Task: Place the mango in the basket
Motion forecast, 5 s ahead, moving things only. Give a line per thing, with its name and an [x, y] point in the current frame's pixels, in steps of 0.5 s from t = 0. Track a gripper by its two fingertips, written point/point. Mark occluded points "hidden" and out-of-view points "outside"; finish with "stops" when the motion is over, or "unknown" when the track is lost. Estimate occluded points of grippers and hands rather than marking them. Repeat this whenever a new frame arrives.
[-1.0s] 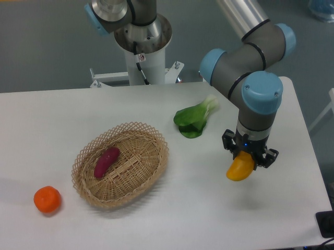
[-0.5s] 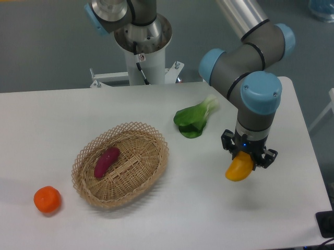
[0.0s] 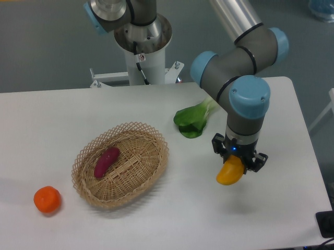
yellow mango: [231, 170] [206, 177] [176, 168] [147, 160] [126, 153] [124, 151] [127, 154] stops
gripper: [245, 169]/[228, 161] [218, 176]/[202, 168] [178, 176]/[165, 165] [144, 174]/[134, 160] [132, 161]/[125, 147] [122, 157]/[116, 141] [119, 161]/[110, 139] [137, 162]/[119, 143] [183, 173]/[158, 158] [230, 169]/[200, 157] [252, 165]/[222, 153]

